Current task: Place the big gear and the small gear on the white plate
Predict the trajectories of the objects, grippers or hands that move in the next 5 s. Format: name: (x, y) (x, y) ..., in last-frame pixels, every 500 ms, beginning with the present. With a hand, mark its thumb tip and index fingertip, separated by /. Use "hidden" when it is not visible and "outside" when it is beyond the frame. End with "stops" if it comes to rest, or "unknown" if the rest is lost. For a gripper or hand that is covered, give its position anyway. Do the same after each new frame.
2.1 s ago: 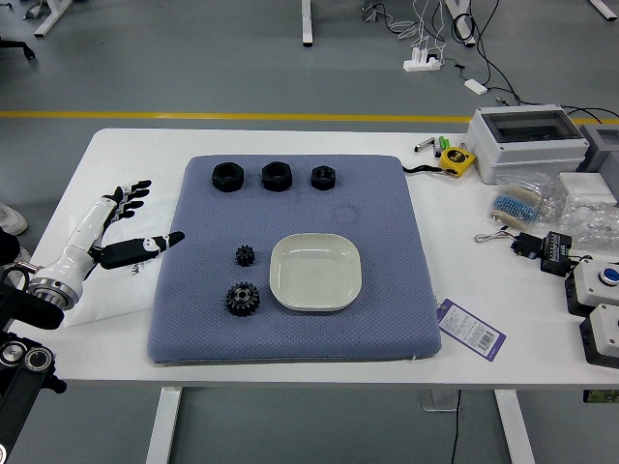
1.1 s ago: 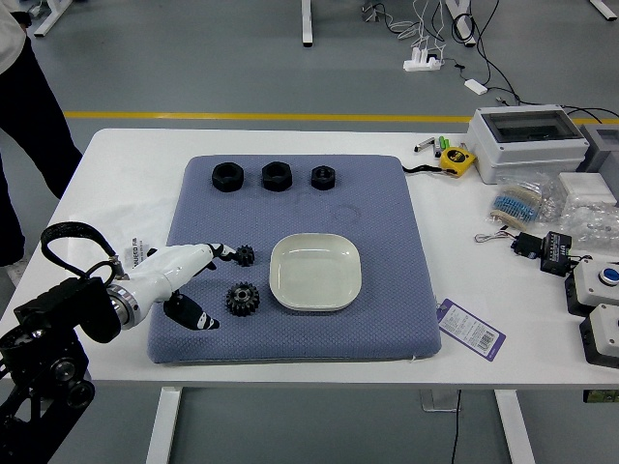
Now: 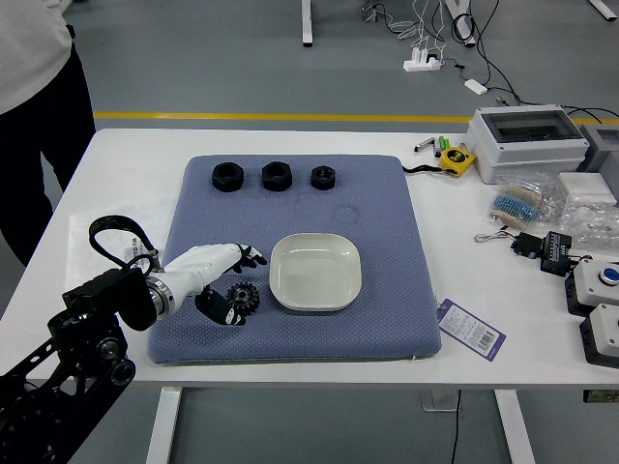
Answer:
big black gear: (243, 299) (243, 299) (243, 299) (243, 299) (245, 299) (237, 282) (251, 254) (312, 262) (318, 264) (323, 282) (323, 282)
white and black robot hand: (243, 322)/(265, 262) (246, 322)/(264, 268) (248, 324)/(262, 277) (241, 321)/(259, 285) (241, 323)/(259, 290) (235, 306)/(250, 271) (249, 277)/(263, 241) (309, 285)/(326, 249) (317, 283)/(331, 248) (330, 284)/(334, 241) (301, 267)/(301, 223)

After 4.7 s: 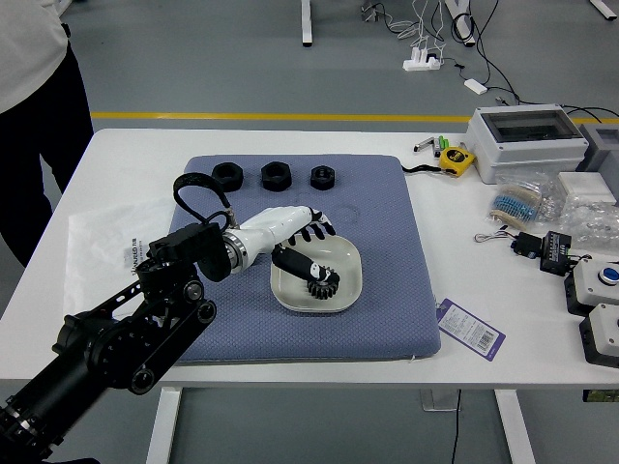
small black gear: hidden (245, 255) (245, 255) (245, 255) (245, 255) (245, 255) (243, 256) (243, 256) (262, 236) (299, 252) (298, 270)
white and black robot hand: (336, 278)/(334, 233) (278, 259)/(279, 216) (264, 264)/(278, 227) (253, 266)/(271, 233) (246, 268)/(266, 239) (241, 271)/(261, 247) (239, 274)/(258, 253) (239, 273)/(256, 255) (259, 254)/(279, 234) (294, 272)/(317, 252) (296, 280)/(319, 246)

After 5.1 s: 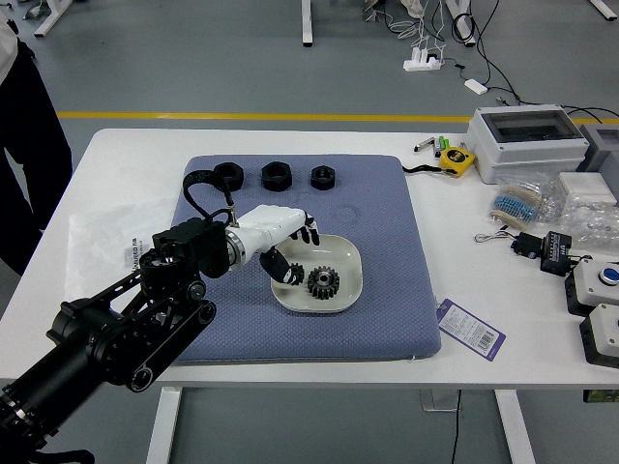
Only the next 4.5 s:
white and black robot hand: (295, 280)/(317, 244) (294, 244)/(295, 192) (258, 212)/(243, 170) (187, 184)/(176, 168) (159, 191)/(150, 177) (151, 193)/(140, 179) (161, 209)/(151, 192) (188, 223)/(174, 204) (184, 215)/(170, 195) (169, 203)/(156, 184)

